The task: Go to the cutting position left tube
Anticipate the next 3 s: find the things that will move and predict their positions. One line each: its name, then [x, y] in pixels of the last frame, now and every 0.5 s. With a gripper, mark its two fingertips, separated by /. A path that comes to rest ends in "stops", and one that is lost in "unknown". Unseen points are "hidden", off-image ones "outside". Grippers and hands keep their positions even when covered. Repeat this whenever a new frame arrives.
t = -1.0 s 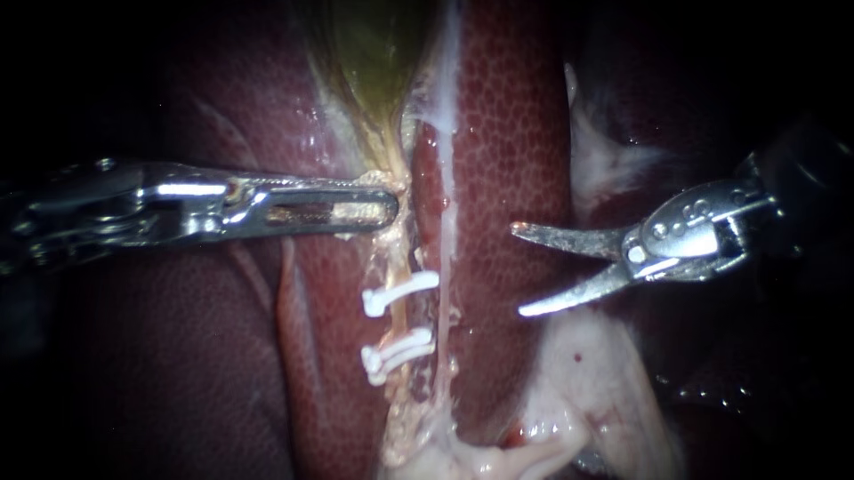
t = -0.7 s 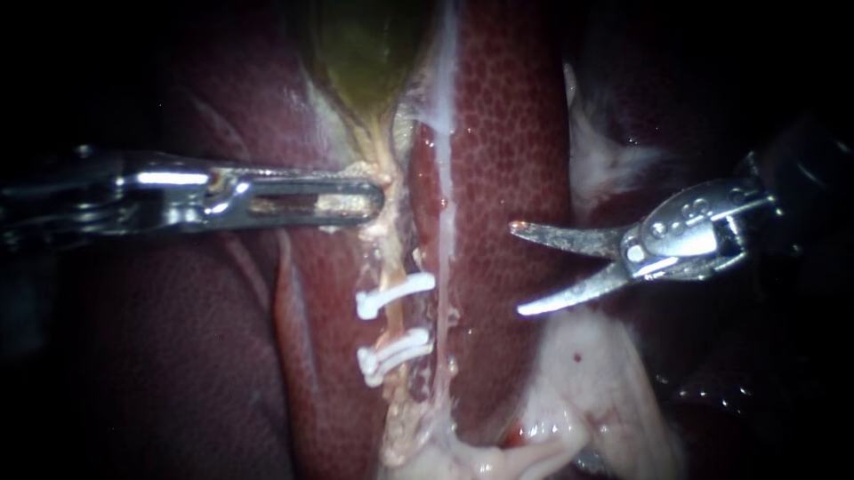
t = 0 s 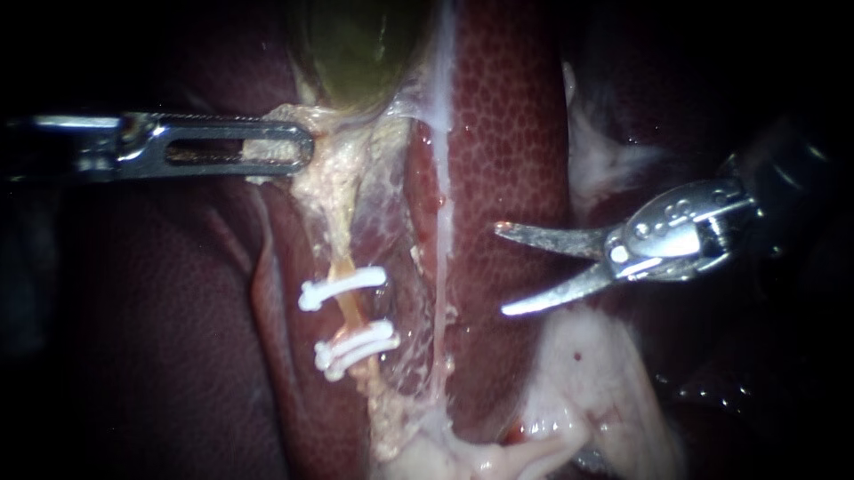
right gripper: [496, 228]/[503, 311] [412, 251]/[414, 325] [374, 276]/[372, 344] [355, 292]/[348, 352] [341, 306]/[334, 363] [307, 314]/[314, 373] [290, 317]/[294, 375]

